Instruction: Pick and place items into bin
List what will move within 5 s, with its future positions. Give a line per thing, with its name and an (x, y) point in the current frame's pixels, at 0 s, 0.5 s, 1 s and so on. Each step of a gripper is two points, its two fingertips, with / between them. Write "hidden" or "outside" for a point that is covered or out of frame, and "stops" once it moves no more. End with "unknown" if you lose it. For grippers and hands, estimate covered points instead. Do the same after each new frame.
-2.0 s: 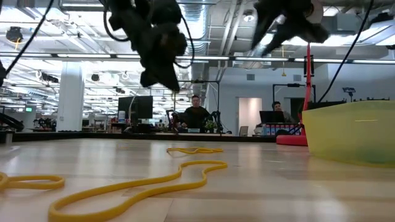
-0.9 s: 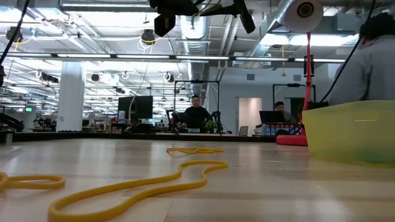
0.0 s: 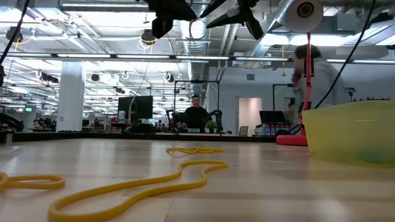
yellow rubber band: (192, 24) (196, 21) (199, 22) (202, 23) (218, 23) (278, 48) (353, 83) (381, 109) (380, 120) (381, 125) (383, 128)
robot's left gripper: (195, 19)/(195, 19) (197, 15)/(197, 15) (194, 23)/(194, 23) (196, 20)/(196, 20) (195, 22)/(195, 21) (193, 29)/(195, 22) (189, 34)/(192, 29) (190, 34)/(192, 29) (185, 38)/(188, 33) (181, 41)/(184, 36) (172, 68)/(174, 63)
robot's right gripper: (201, 19)/(206, 27) (199, 16)/(203, 24) (198, 15)/(203, 24) (199, 17)/(202, 23) (204, 26)/(204, 26) (245, 54)/(245, 54) (372, 47)/(373, 47) (355, 96)/(356, 96) (382, 140)/(391, 139) (360, 111)/(378, 112) (274, 45)/(288, 56)

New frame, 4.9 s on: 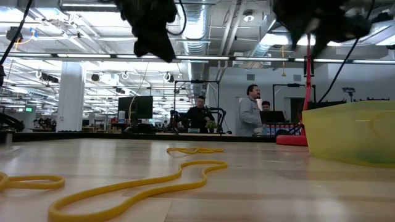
yellow rubber band: (195, 150) (195, 150) (195, 150) (195, 150) (196, 150) (196, 93) (191, 37) (188, 20) (190, 18) (195, 19) (196, 22)
robot's left gripper: (171, 60)/(173, 56) (182, 81)/(181, 76) (199, 126)/(198, 124) (202, 147)/(201, 147) (198, 158)/(197, 158) (201, 91)/(201, 91) (190, 17)/(190, 17) outside outside stops
robot's right gripper: (296, 55)/(312, 65) (238, 38)/(249, 49) (230, 36)/(240, 46) (208, 6)/(215, 18) (206, 6)/(213, 18) (208, 11)/(215, 22) (201, 3)/(207, 14) outside/(202, 8) outside outside outside/(198, 2)

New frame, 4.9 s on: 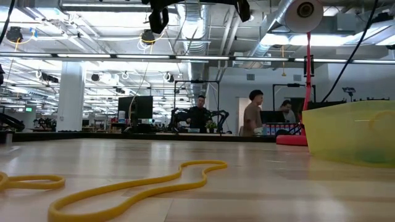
yellow rubber band: (194, 23) (207, 17) (207, 31) (238, 47) (367, 73) (373, 104) hidden hidden hidden hidden hidden
robot's left gripper: outside outside (194, 1)/(194, 0) (192, 10)/(193, 0) (189, 19)/(191, 11) (189, 21)/(191, 12) (167, 36)/(167, 27) (129, 31)/(126, 17) (68, 20)/outside outside outside
robot's right gripper: outside/(198, 0) outside/(198, 3) (197, 1)/(197, 1) (220, 39)/(220, 39) (349, 50)/(349, 50) (372, 90)/(375, 90) (320, 84)/(332, 89) (234, 36)/(240, 47) (208, 19)/(211, 30) (211, 12)/(214, 24) (212, 14)/(214, 26)

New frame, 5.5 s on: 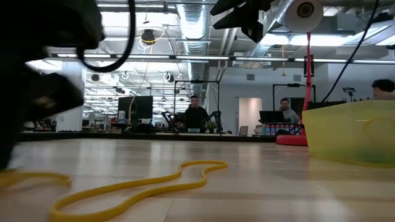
yellow rubber band: (31, 179) (132, 97) (193, 57) (202, 62) (198, 67) (189, 66) (182, 63) (182, 66) (190, 65) (191, 65) (201, 81)
robot's left gripper: (17, 174)/(16, 174) (157, 49)/(157, 49) (203, 13)/(203, 13) (196, 28)/(196, 28) (187, 37)/(187, 37) (188, 34)/(188, 34) (188, 28)/(188, 28) (189, 31)/(189, 31) (190, 36)/(190, 36) (196, 33)/(196, 33) (195, 33)/(195, 33)
robot's right gripper: (212, 16)/(214, 27) (212, 14)/(214, 26) (189, 30)/(192, 39) (189, 38)/(191, 45) (196, 48)/(198, 55) (195, 49)/(197, 54) (193, 47)/(195, 52) (185, 31)/(187, 37) (185, 32)/(187, 38) (185, 33)/(186, 34) (190, 43)/(190, 43)

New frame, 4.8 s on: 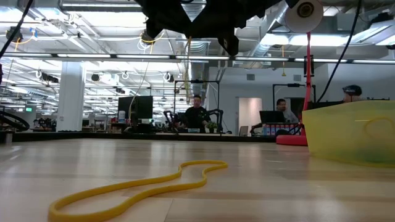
yellow rubber band: (188, 67) (220, 102) (310, 91) (383, 96) (378, 131) hidden hidden hidden hidden hidden hidden
yellow rubber band: (138, 190) (138, 190) (138, 190) (138, 190) (138, 190) (138, 190) (138, 190) (138, 190) (138, 190) (138, 190) (175, 95)
robot's left gripper: (195, 34)/(195, 34) (195, 38)/(197, 33) (195, 40)/(199, 33) (198, 36)/(202, 30) (199, 36)/(202, 29) (179, 50)/(180, 42) (194, 87)/(195, 77) (205, 122)/(204, 118) (211, 155)/(211, 155) (195, 177)/(194, 178) (193, 65)/(193, 65)
robot's right gripper: (186, 35)/(186, 35) (218, 73)/(218, 73) (366, 52)/(366, 52) outside (386, 108)/(386, 109) (363, 110)/(367, 112) (322, 66)/(326, 76) (266, 68)/(271, 74) (253, 68)/(259, 73) (254, 69)/(259, 74) (270, 71)/(273, 75)

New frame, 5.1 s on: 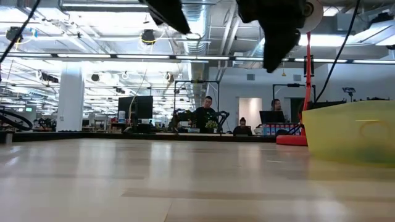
yellow rubber band: (184, 71) (166, 40) (167, 35) (169, 38) (195, 71) (219, 91) (354, 89) (384, 68) (378, 126) hidden hidden
robot's left gripper: (189, 37)/(189, 37) outside outside (174, 2)/(174, 2) (180, 16)/(180, 16) (186, 32)/(189, 28) (185, 30)/(190, 28) (184, 32)/(189, 31) (188, 20)/(192, 18) (192, 2)/(196, 0) outside
robot's right gripper: (267, 69)/(270, 73) outside/(180, 8) outside/(175, 9) (174, 7)/(174, 8) (190, 34)/(190, 34) (212, 52)/(212, 53) (355, 66)/(355, 66) outside (376, 94)/(381, 95) (385, 62)/outside outside

